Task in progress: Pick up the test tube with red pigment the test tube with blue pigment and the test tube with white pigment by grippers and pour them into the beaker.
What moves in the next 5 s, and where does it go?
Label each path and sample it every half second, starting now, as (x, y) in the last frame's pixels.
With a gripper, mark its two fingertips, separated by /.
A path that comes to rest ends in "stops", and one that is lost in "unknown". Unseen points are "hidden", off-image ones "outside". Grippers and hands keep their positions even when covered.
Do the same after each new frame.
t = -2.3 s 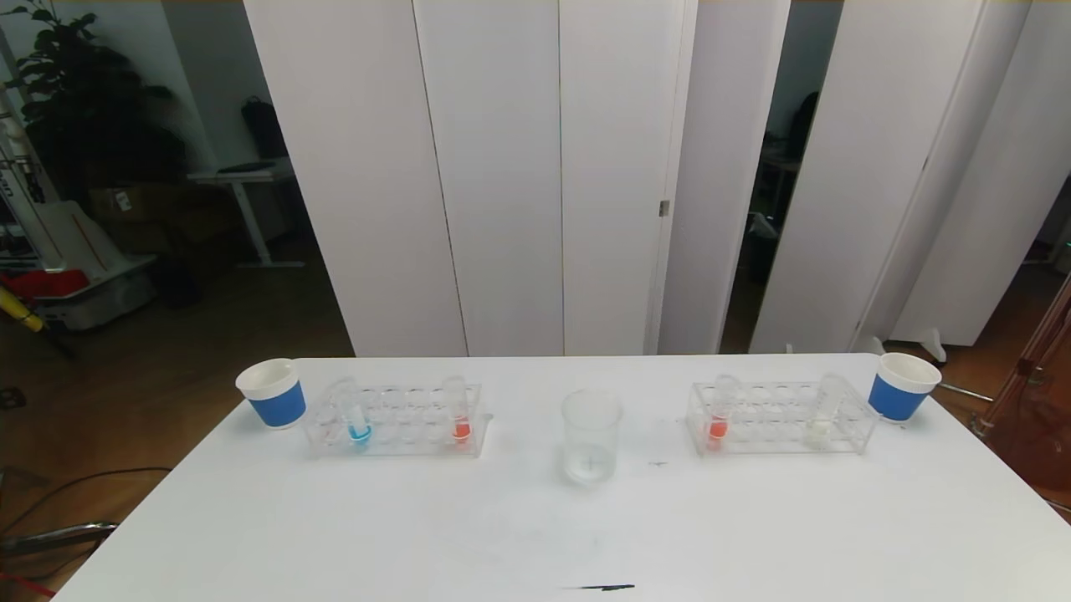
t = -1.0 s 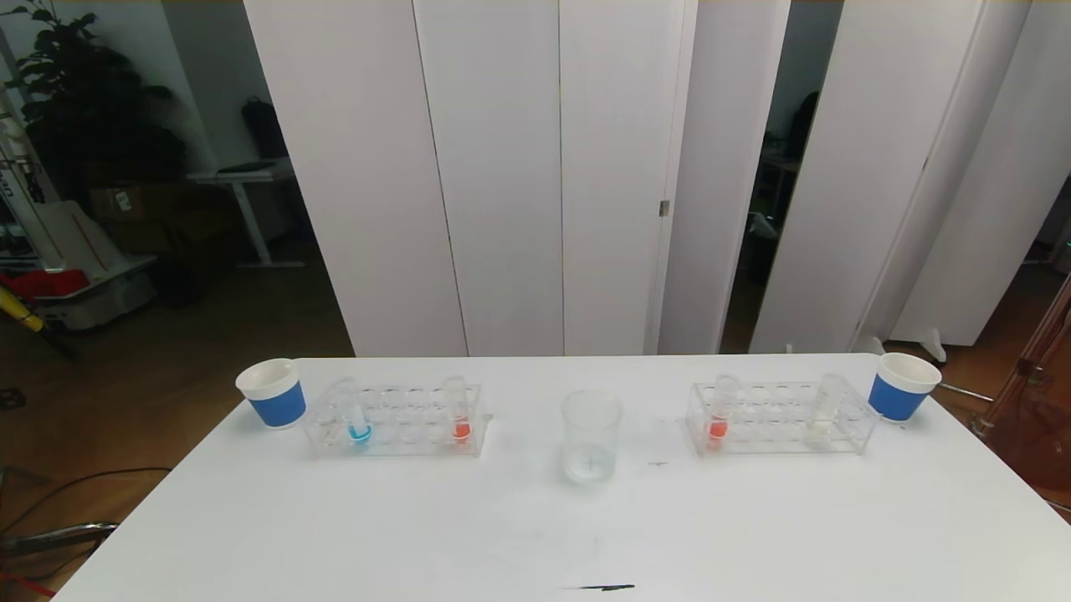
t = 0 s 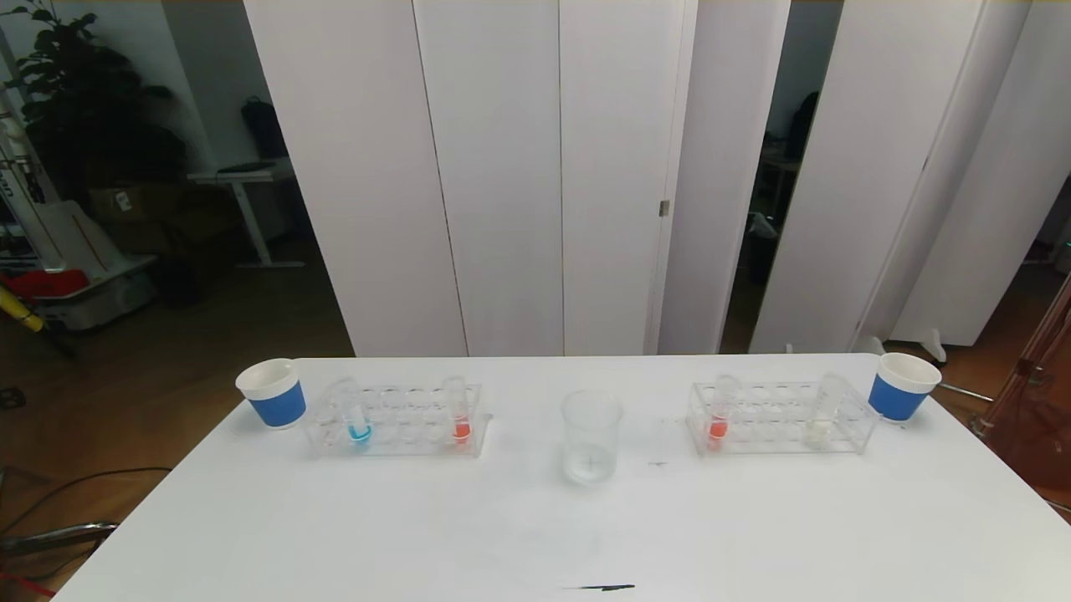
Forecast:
right gripper: outside outside outside outside (905, 300)/(1015, 304) (763, 361)/(859, 358) (710, 383)/(793, 381) (699, 384)/(778, 382) (688, 384)/(763, 382) (682, 384)/(750, 383) (694, 384)/(744, 383)

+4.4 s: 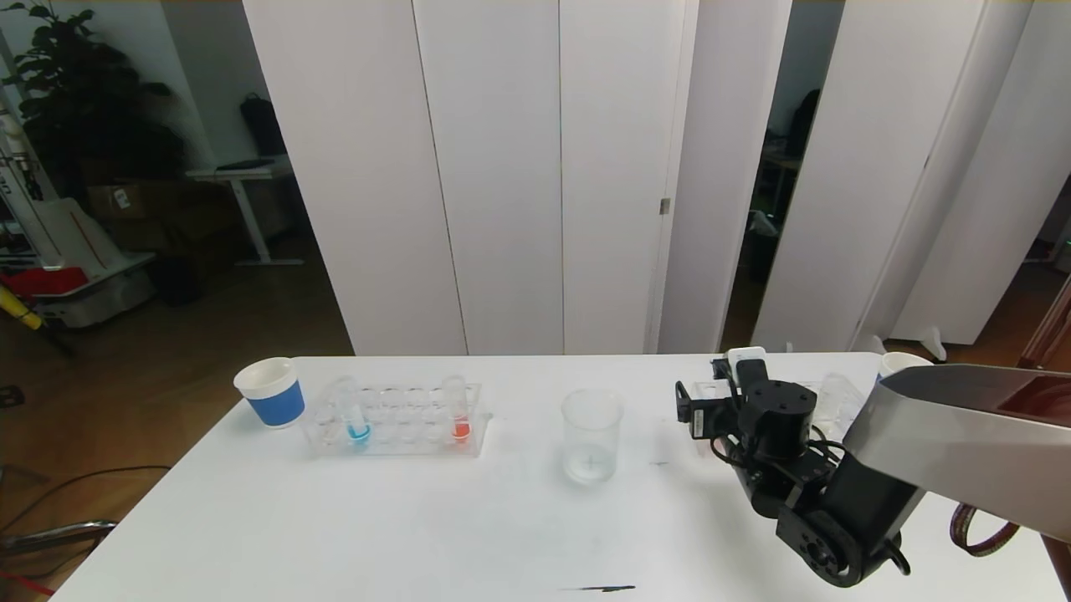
test tube with red pigment: (721, 411) (721, 411) (721, 411) (722, 401) (724, 367) (723, 289) (688, 266) (662, 268) (630, 274) (624, 296) (617, 306)
right gripper: (679, 385)/(751, 383) (692, 384)/(745, 383) (703, 382)/(739, 382) (705, 371)/(739, 371) (707, 340)/(741, 339) (703, 266)/(740, 264) (659, 248)/(688, 242) (628, 257)/(645, 240) (594, 275)/(603, 246) (590, 305)/(596, 275) (585, 316)/(588, 288)

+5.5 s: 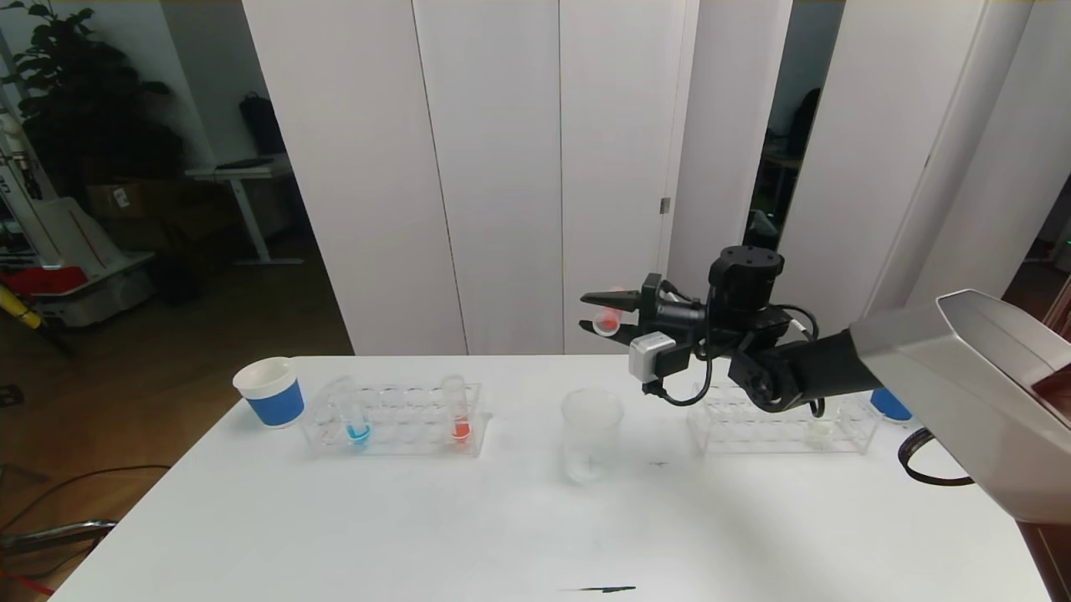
test tube with red pigment: (609, 313) (609, 313) (607, 311) (607, 305) (608, 297) (609, 279) (611, 264) hidden hidden hidden hidden
right gripper: (579, 323)/(581, 298) (579, 326)/(579, 301) (576, 324)/(576, 301) (577, 318)/(577, 297) (577, 310)/(577, 290) (577, 293)/(577, 271) (586, 272)/(587, 249) (647, 232)/(660, 214) (676, 233)/(699, 224) (714, 237)/(744, 236) (818, 212)/(849, 211)

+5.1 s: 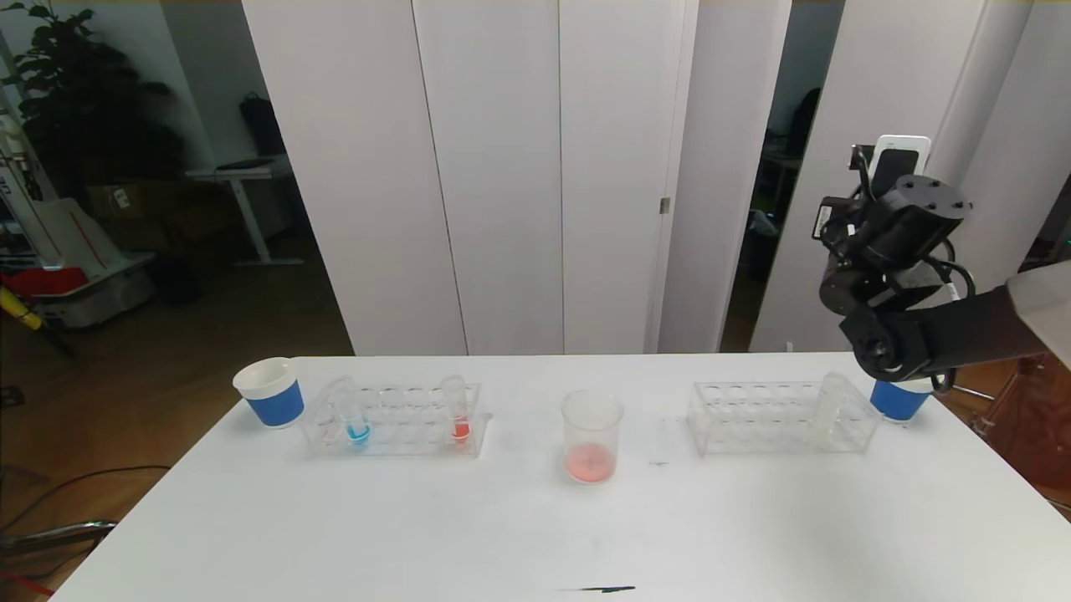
right gripper: (832, 209)/(864, 207) (872, 242)/(902, 241) (912, 275)/(940, 275) (897, 317)/(925, 317) (890, 338)/(919, 338) (886, 342)/(925, 343) (886, 331)/(942, 333) (895, 305)/(965, 308) (902, 286)/(982, 289) outside outside

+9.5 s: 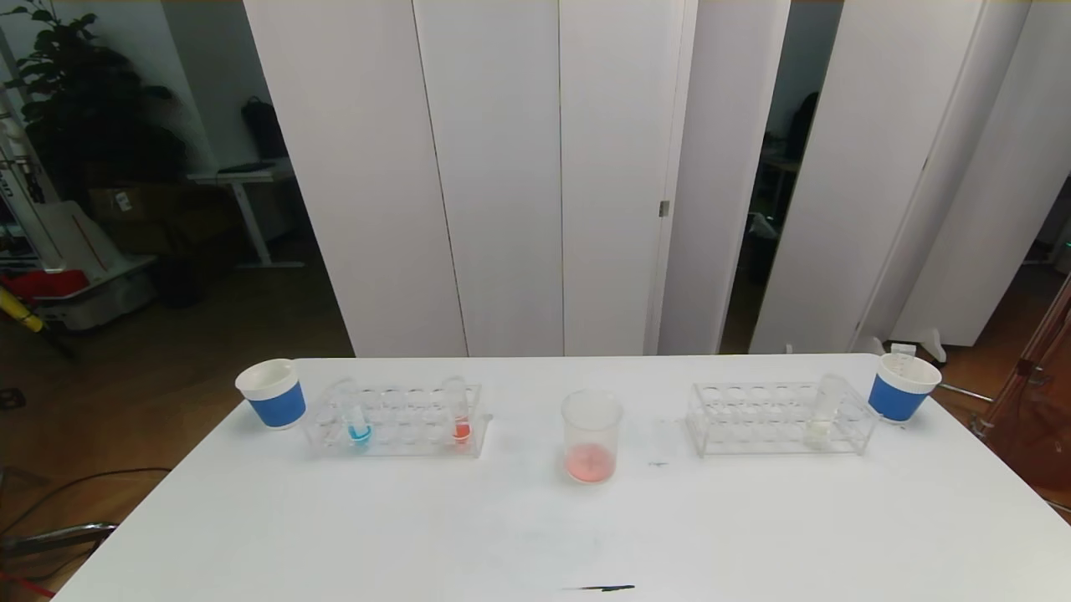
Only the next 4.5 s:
left gripper: outside outside outside (307, 346)/(199, 342) (356, 396)/(267, 395) (365, 395)/(287, 397) (369, 394)/(301, 397) (366, 392)/(311, 396) (364, 390)/(320, 395) (364, 390)/(326, 395)

